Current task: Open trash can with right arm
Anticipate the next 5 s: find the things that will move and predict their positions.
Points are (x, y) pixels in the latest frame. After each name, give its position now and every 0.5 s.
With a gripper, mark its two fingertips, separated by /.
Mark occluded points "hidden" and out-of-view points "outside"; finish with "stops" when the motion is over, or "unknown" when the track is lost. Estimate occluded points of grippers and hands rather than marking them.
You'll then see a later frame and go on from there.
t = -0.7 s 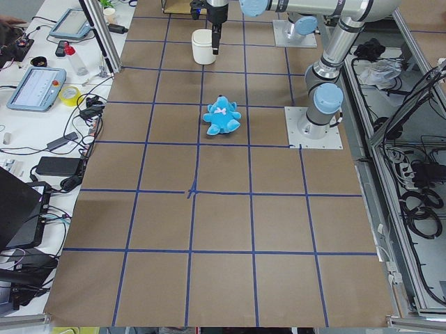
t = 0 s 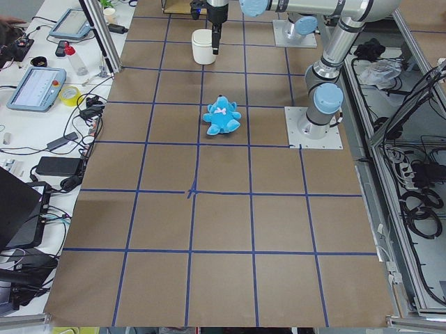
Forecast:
left gripper: (211, 24)/(211, 22) (211, 25)/(211, 23) (210, 25)/(210, 25) (209, 27)/(209, 26) (207, 28)/(207, 27) (206, 30)/(206, 30) (207, 30)/(207, 29) (209, 27)/(209, 27) (210, 25)/(210, 24) stops

